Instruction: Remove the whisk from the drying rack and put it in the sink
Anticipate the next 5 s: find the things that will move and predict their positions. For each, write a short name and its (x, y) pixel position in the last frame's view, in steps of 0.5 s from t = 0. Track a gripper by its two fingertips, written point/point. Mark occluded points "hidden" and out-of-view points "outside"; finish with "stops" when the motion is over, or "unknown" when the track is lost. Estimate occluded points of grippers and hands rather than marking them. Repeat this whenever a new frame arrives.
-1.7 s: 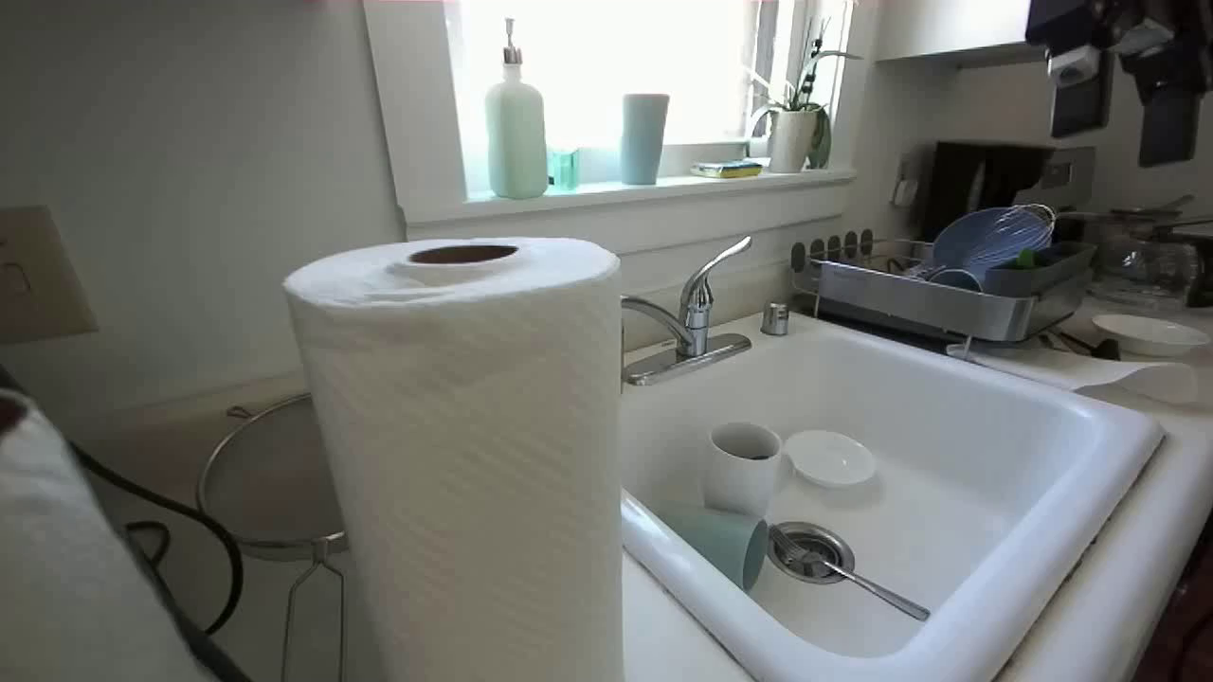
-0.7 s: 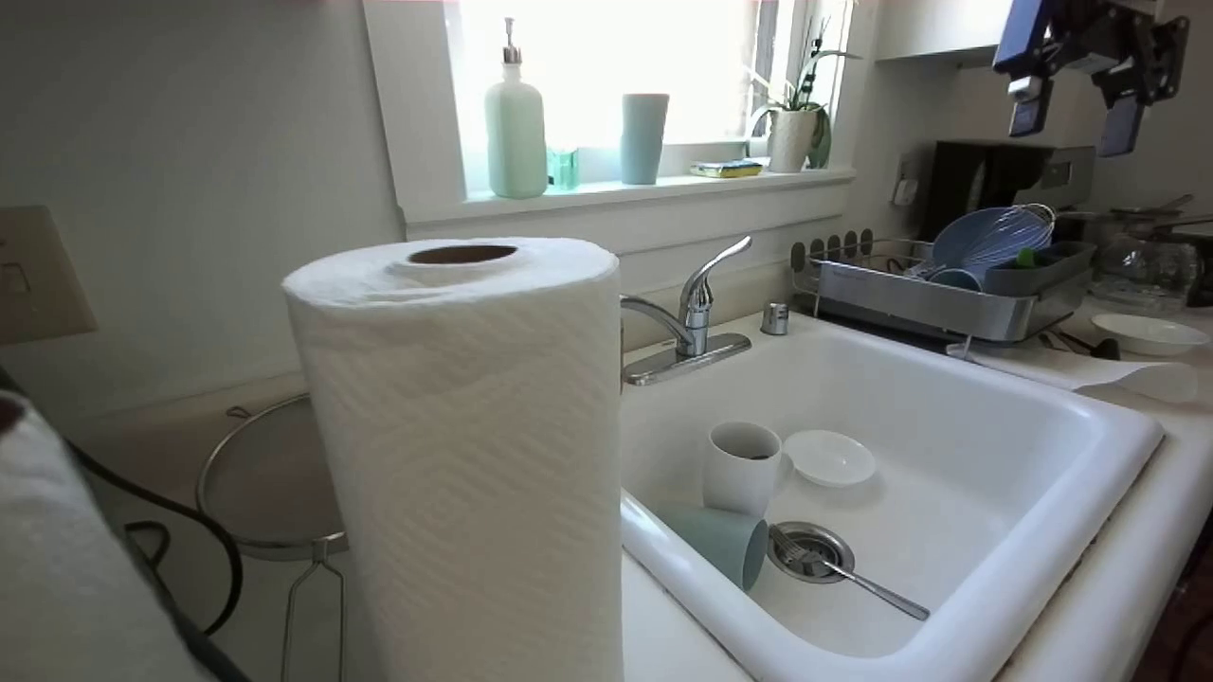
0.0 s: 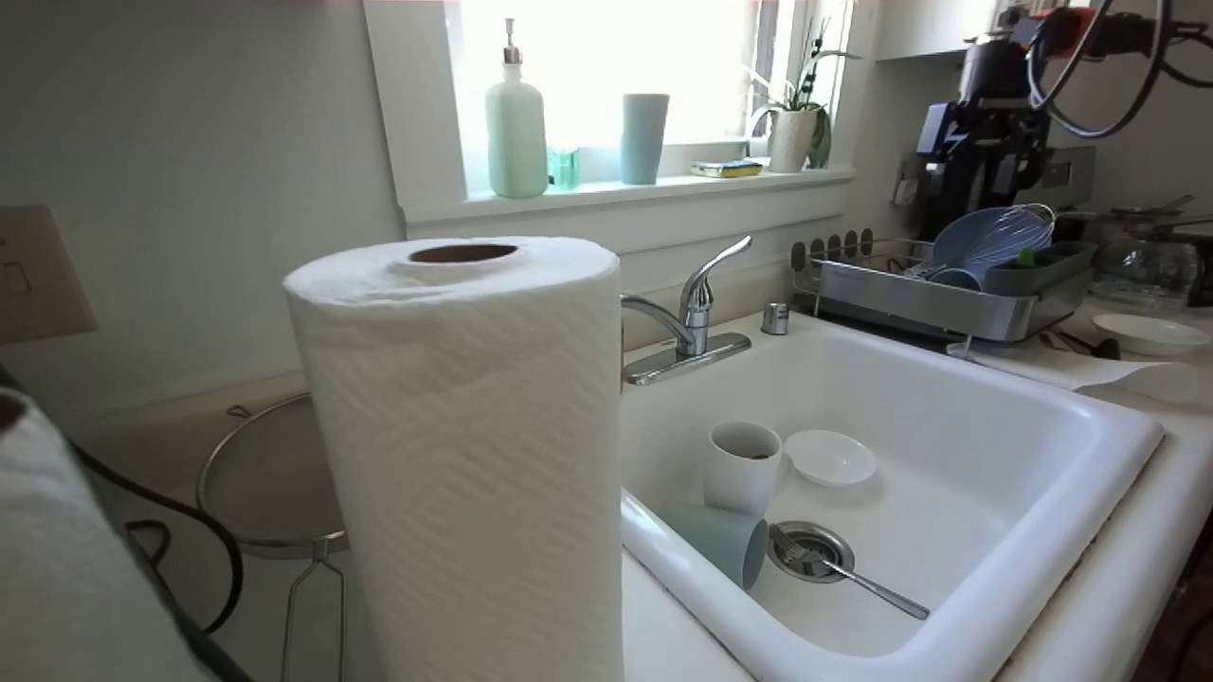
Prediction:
metal wire whisk: (982, 246) (982, 246) (982, 246) (982, 246) (982, 246) (982, 246) (982, 246) (982, 247) (977, 249) (963, 246) (955, 229)
gripper: (1001, 193)/(939, 197) (965, 200)/(910, 209) (963, 196)/(909, 206) (960, 210)/(908, 219) (958, 239)/(911, 248) (961, 254)/(914, 264) (958, 263)/(920, 271) (960, 269)/(926, 277) (952, 275)/(933, 280) (948, 272)/(937, 274) (949, 257)/(938, 260)

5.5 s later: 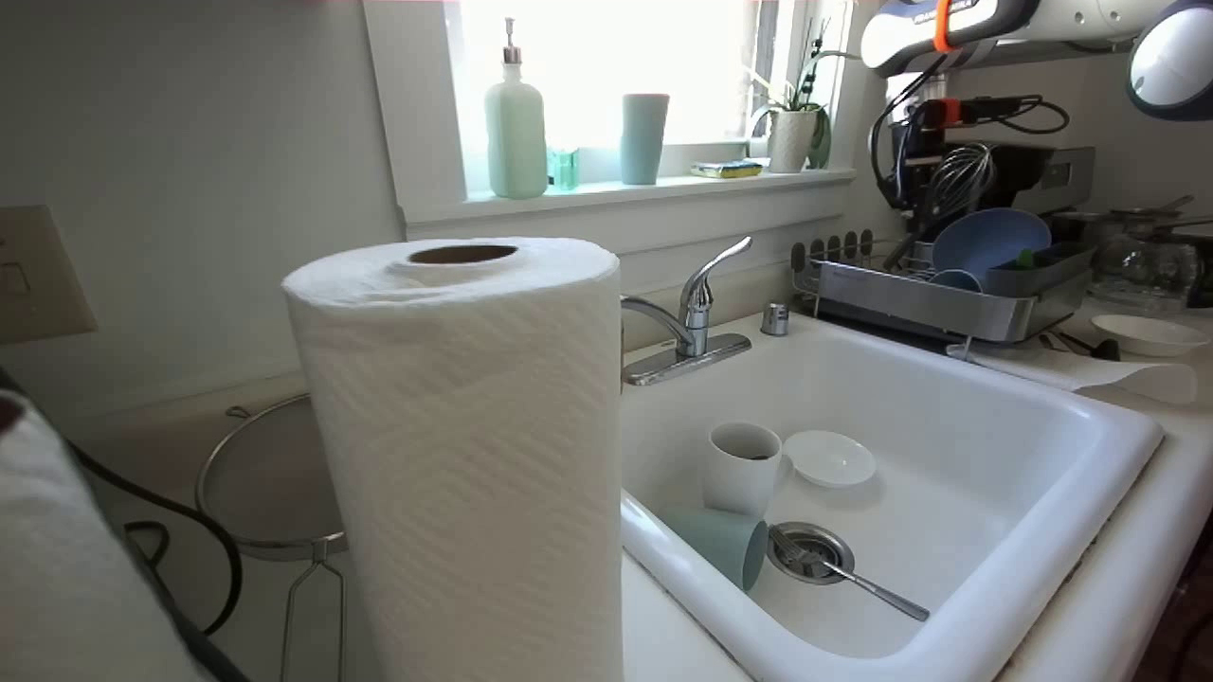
metal wire whisk: (940, 197) (922, 169) (908, 139) (887, 145) (853, 193) (877, 232) (883, 248) (892, 287) (898, 341) (893, 397) (888, 434)
gripper: (930, 231)/(918, 233) (909, 206)/(897, 208) (889, 170)/(877, 171) (871, 179)/(858, 182) (842, 223)/(828, 226) (875, 268)/(859, 271) (878, 270)/(862, 273) (873, 316)/(857, 321) (893, 363)/(878, 368) (876, 401)/(862, 406) (859, 422)/(846, 428)

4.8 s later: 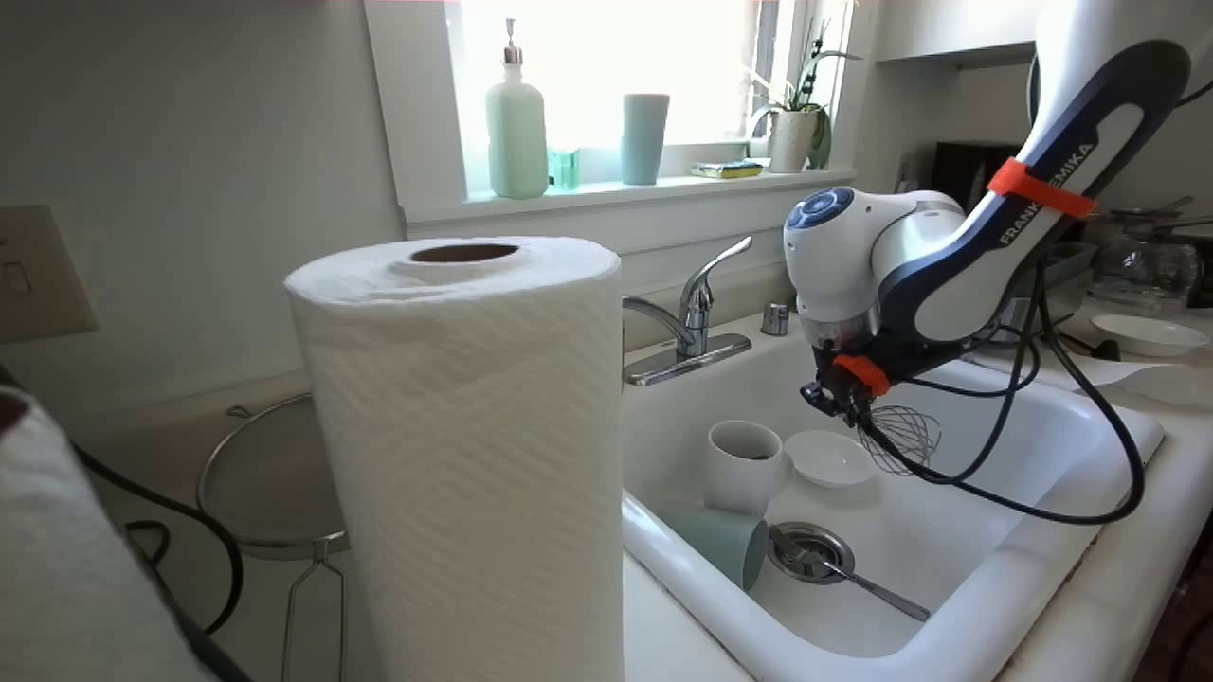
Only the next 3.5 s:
metal wire whisk: (887, 426) (891, 446) (886, 459) (882, 476) (879, 489) (890, 515) (855, 512) (817, 507)
gripper: (862, 416)/(849, 421) (862, 426)/(850, 432) (858, 434)/(846, 441) (846, 445)/(835, 453) (843, 449)/(830, 459) (853, 438)/(817, 465) (847, 412)/(800, 439) (863, 413)/(812, 436)

